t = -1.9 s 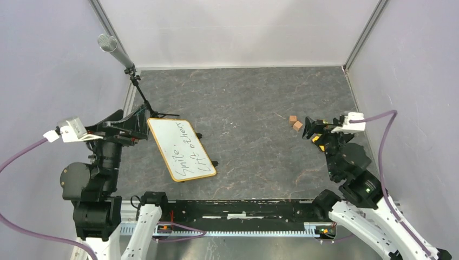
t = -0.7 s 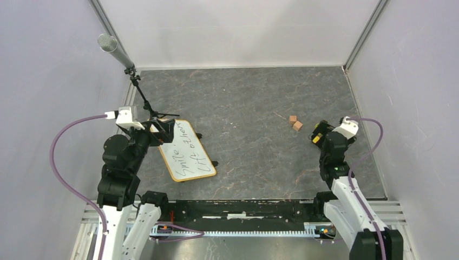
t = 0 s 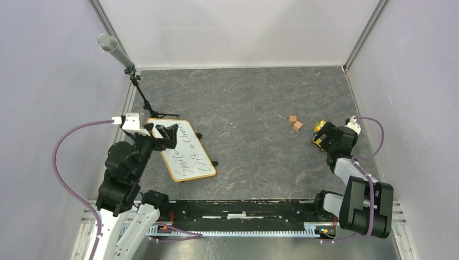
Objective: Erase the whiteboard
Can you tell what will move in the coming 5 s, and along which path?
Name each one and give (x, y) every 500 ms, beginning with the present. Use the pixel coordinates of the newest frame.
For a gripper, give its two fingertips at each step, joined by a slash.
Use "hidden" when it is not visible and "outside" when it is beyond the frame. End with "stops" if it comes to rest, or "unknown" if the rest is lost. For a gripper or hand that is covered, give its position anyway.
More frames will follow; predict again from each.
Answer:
yellow eraser: (319, 144) (310, 142) (307, 140) (305, 139) (304, 138) (304, 137) (278, 127) (231, 126) (190, 157) (185, 162) (183, 161)
robot's left gripper: (153, 123)/(176, 124) (154, 123)/(177, 124) (157, 123)/(179, 124) (158, 123)/(180, 125) (159, 123)/(182, 126) (162, 124)/(184, 125) (160, 125)/(181, 122) (151, 137)/(172, 128) (155, 157)/(166, 150) (163, 153)/(167, 151) (163, 153)/(166, 151)
robot's right gripper: (316, 134)/(331, 145) (296, 138)/(312, 145) (301, 138)/(317, 143) (303, 139)/(316, 142) (304, 138)/(313, 140) (304, 137)/(310, 138) (286, 121)/(291, 122) (231, 128)/(234, 126) (190, 160)/(191, 155) (187, 164)/(188, 159) (184, 164)/(186, 159)

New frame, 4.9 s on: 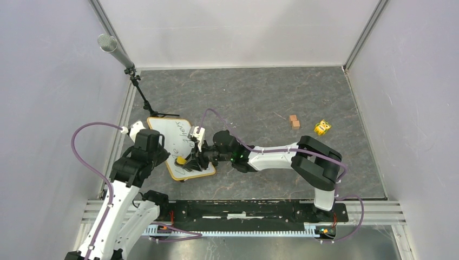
yellow eraser: (182, 162) (186, 152) (177, 159) (177, 155) (181, 148) (175, 151) (181, 139) (176, 152) (171, 153) (175, 137) (177, 150)
robot's right gripper: (184, 164)/(186, 160) (188, 154)/(190, 150) (177, 162)/(179, 157) (178, 155)/(180, 151) (183, 151)/(185, 147) (174, 155)/(176, 150) (184, 140)/(186, 137) (175, 158)/(176, 153) (172, 154)/(173, 150) (175, 137)/(177, 134) (178, 155)/(179, 150)

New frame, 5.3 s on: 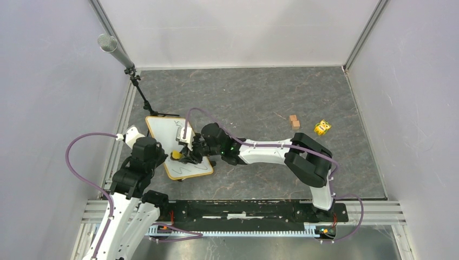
yellow eraser: (178, 157) (190, 158) (184, 162) (194, 164) (177, 170) (189, 165) (173, 170) (186, 163) (189, 164) (202, 167) (195, 164)
robot's right gripper: (180, 159)/(181, 155) (193, 161)/(194, 157) (178, 166)/(180, 161) (198, 166)/(200, 163) (176, 173)/(178, 169) (193, 167)/(195, 163) (172, 173)/(174, 168) (190, 165)/(192, 161) (189, 166)/(192, 162) (206, 170)/(208, 167) (198, 167)/(200, 164)

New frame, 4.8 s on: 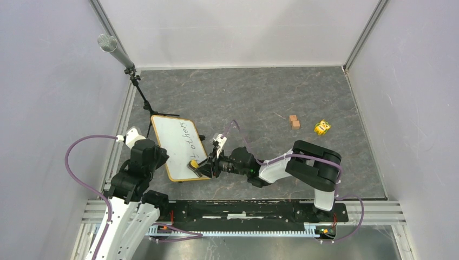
yellow eraser: (194, 167) (197, 157) (197, 155) (196, 154) (194, 155) (192, 156) (197, 152) (190, 149) (192, 145) (180, 140) (186, 137)
robot's right gripper: (195, 169)/(197, 165) (198, 159)/(200, 156) (187, 155)/(189, 153) (196, 157)/(198, 155) (198, 160)/(200, 157) (195, 159)/(198, 156) (202, 154)/(205, 152) (183, 151)/(186, 148) (195, 147)/(198, 145) (178, 141)/(181, 138) (188, 139)/(191, 137)

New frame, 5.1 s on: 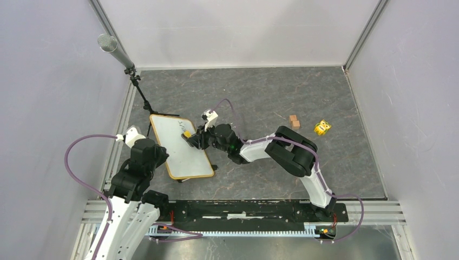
yellow eraser: (187, 136) (190, 135) (191, 136) (191, 136) (190, 141) (191, 141) (189, 140) (189, 140) (188, 140) (180, 135) (181, 127)
robot's left gripper: (163, 150)/(165, 148) (163, 149)/(165, 148) (157, 153)/(174, 140) (160, 147)/(173, 136) (161, 148)/(174, 137) (163, 151)/(174, 141) (165, 152)/(172, 146) stops
robot's right gripper: (189, 139)/(192, 137) (191, 136)/(194, 134) (192, 139)/(194, 136) (191, 139)/(194, 136) (187, 147)/(194, 140) (191, 147)/(196, 142) (189, 144)/(193, 139) (189, 142)/(193, 138) (187, 142)/(189, 139) (182, 136)/(185, 133) (180, 129)/(183, 127)

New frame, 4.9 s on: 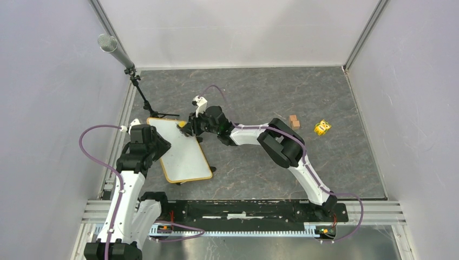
yellow eraser: (183, 127) (177, 126) (184, 124) (177, 121) (174, 119) (178, 123) (184, 129) (190, 127) (195, 126) (190, 130) (189, 127)
yellow-framed whiteboard: (179, 150) (179, 150) (179, 150) (180, 149) (181, 145) (181, 144) (183, 146) (182, 144) (184, 148) (188, 157) (189, 156)
robot's left gripper: (163, 149)/(170, 143) (163, 149)/(170, 143) (164, 148)/(171, 142) (166, 148)/(171, 144) (166, 145)/(170, 142) (168, 143)/(171, 139) (165, 147)/(176, 137) (170, 139)/(170, 139) (173, 144)/(174, 144) (178, 152)/(178, 152) (178, 151)/(179, 151)
robot's right gripper: (182, 129)/(185, 127) (176, 129)/(179, 127) (181, 124)/(184, 122) (177, 124)/(179, 122) (177, 120)/(180, 119) (177, 125)/(180, 124) (184, 132)/(186, 130) (194, 129)/(196, 128) (196, 127)/(199, 126) (191, 131)/(193, 129) (188, 127)/(191, 126)

